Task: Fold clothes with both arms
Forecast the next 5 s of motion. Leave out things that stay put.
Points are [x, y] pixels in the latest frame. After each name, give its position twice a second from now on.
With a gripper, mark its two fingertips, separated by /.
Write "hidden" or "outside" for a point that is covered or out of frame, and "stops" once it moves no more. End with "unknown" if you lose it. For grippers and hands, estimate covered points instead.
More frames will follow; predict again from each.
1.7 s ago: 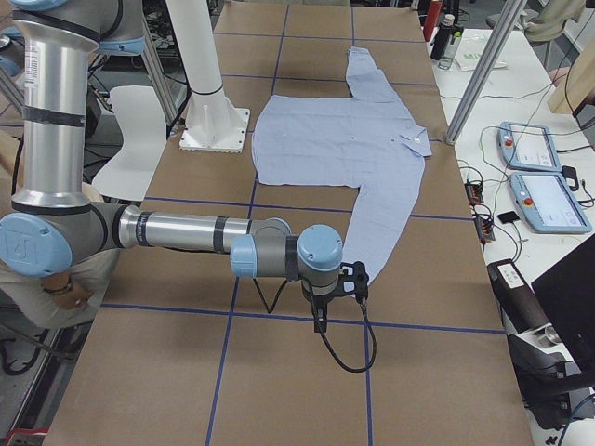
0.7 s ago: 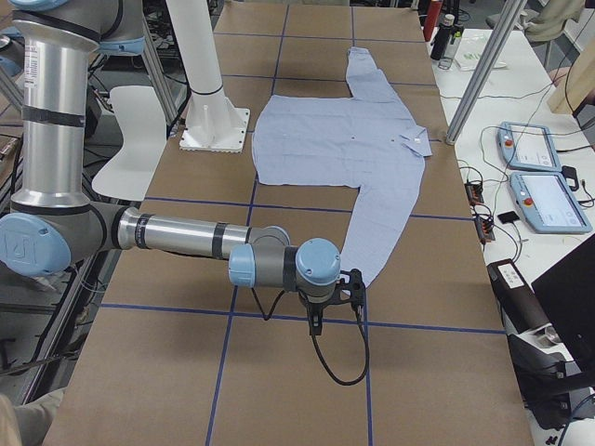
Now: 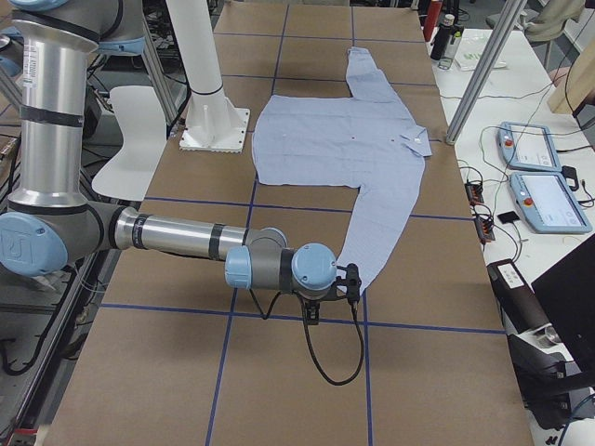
robot's right gripper: [312, 279]/[312, 313] [313, 275]/[314, 308] [326, 262]/[322, 293] [340, 260]/[329, 284] [345, 266]/[330, 286] [347, 269]/[333, 288] [344, 270]/[330, 288] [343, 273]/[330, 289] [341, 275]/[335, 284] [345, 262]/[345, 262] [364, 215]/[364, 215]

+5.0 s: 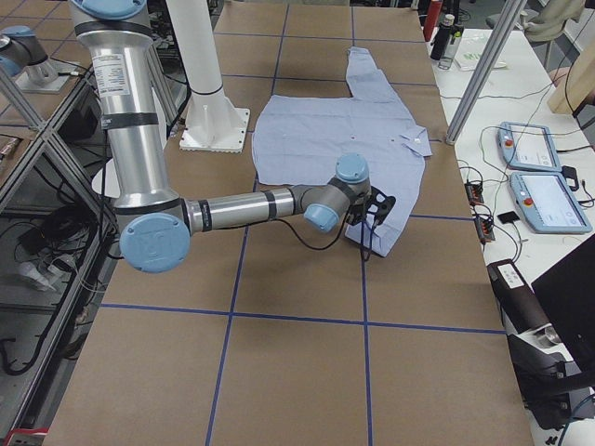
light blue long-sleeved shirt: [351, 150] [348, 145] [346, 141] [345, 137] stops
robot's left gripper: outside outside outside outside outside outside outside/[341, 3] [352, 18]/[347, 24] [357, 33]/[355, 39] [356, 40]/[355, 46] [354, 45]/[353, 49]
robot's right gripper: [363, 220]/[362, 220] [367, 165]/[367, 166] [364, 128]/[364, 129] [360, 110]/[360, 111] [354, 105]/[354, 105] [356, 104]/[355, 104] [360, 100]/[357, 106] [365, 90]/[353, 106] [361, 100]/[349, 117] [360, 105]/[347, 121] [360, 108]/[347, 125]

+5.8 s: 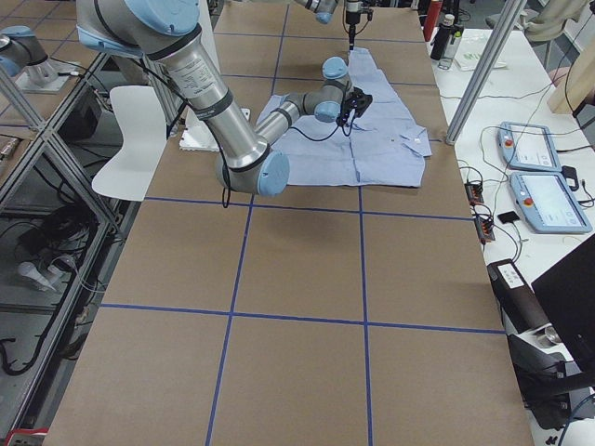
robot's left gripper: [351, 47]/[351, 51] [350, 49]/[350, 52] [350, 51]/[350, 51] [354, 45]/[354, 45] [360, 63]/[360, 63] [353, 98]/[353, 98] [358, 113]/[358, 113] [347, 124]/[348, 124] [339, 121]/[350, 119] [326, 100]/[337, 94] [328, 90]/[336, 86]
robot's right gripper: [360, 109]/[347, 126] [360, 109]/[347, 126] [360, 109]/[347, 126] [364, 111]/[351, 128] [369, 133]/[355, 151] [368, 156]/[354, 175] [366, 165]/[353, 184] [365, 167]/[352, 186] [359, 167]/[346, 186] [339, 157]/[325, 175] [304, 161]/[290, 178]

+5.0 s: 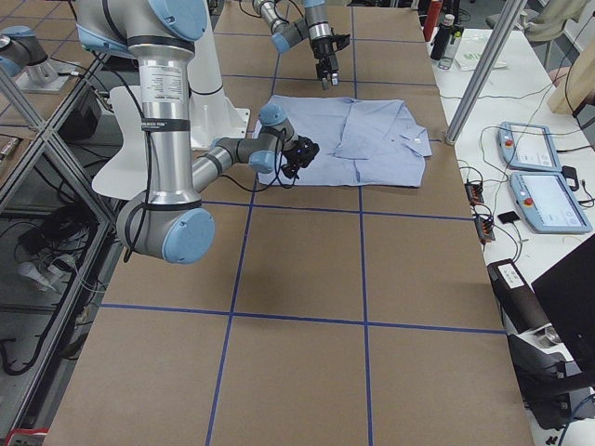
robot's left gripper: [328, 90]/[335, 86] [337, 87]/[343, 84] [340, 89]/[346, 87] [340, 91]/[347, 90] [340, 91]/[347, 91] [339, 92]/[346, 92] [314, 100]/[320, 103] [291, 95]/[296, 101] [278, 92]/[282, 99] [271, 96]/[274, 102] [271, 96]/[274, 102]
robot's right gripper: [307, 161]/[293, 178] [283, 166]/[267, 181] [276, 168]/[259, 182] [271, 174]/[255, 186] [268, 176]/[257, 185] [263, 180]/[263, 180] stops

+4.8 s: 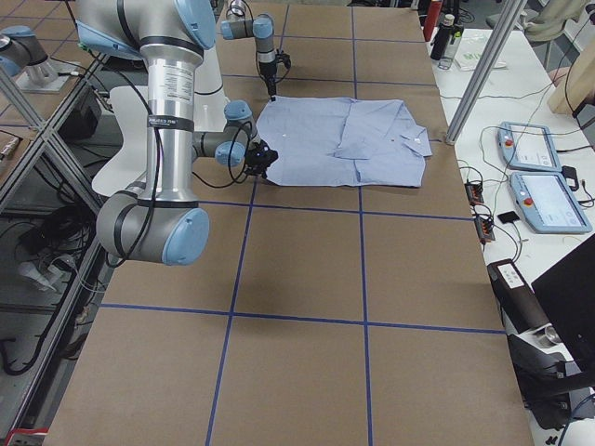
light blue long-sleeved shirt: [339, 142] [339, 142] [340, 141] [341, 140] [344, 139] [354, 139] [363, 139] [369, 139] [374, 139] [378, 139] [380, 140]
robot's left gripper: [271, 96]/[274, 102] [272, 96]/[274, 102] [273, 98]/[274, 100] [275, 93]/[275, 93] [277, 77]/[277, 78] [304, 67]/[304, 67] [332, 65]/[332, 65] [348, 58]/[348, 58] [366, 64]/[366, 64] [381, 68]/[381, 68] [390, 77]/[390, 77]
robot's right gripper: [265, 177]/[265, 178] [265, 177]/[265, 177] [265, 177]/[265, 177] [266, 175]/[265, 175] [271, 161]/[270, 162] [288, 153]/[288, 154] [319, 143]/[318, 143] [343, 147]/[343, 147] [364, 150]/[364, 150] [389, 153]/[389, 153] [398, 159]/[398, 160]

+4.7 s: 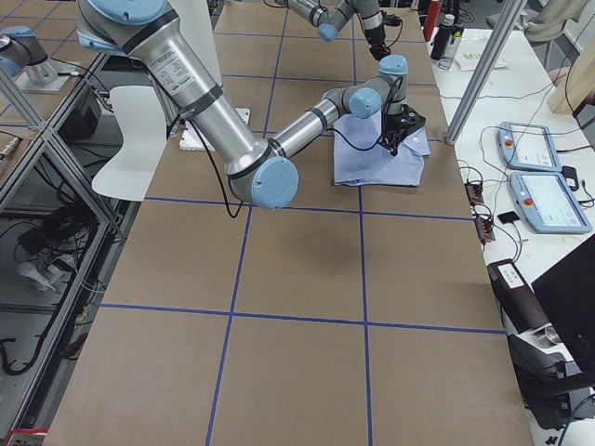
robot's left gripper: [384, 71]/[385, 71] [393, 79]/[393, 79] [395, 86]/[395, 86] [394, 90]/[394, 90] [396, 92]/[396, 92] [394, 92]/[398, 94] [395, 85]/[401, 88] [389, 79]/[395, 81] [386, 76]/[391, 79] stops
robot's right gripper: [393, 155]/[393, 155] [401, 162]/[401, 162] [404, 170]/[404, 171] [404, 172]/[403, 172] [404, 177]/[404, 178] [411, 173]/[403, 178] [414, 161]/[397, 174] [382, 163]/[364, 177] [346, 167]/[328, 181] [344, 172]/[327, 184] [345, 176]/[333, 185]

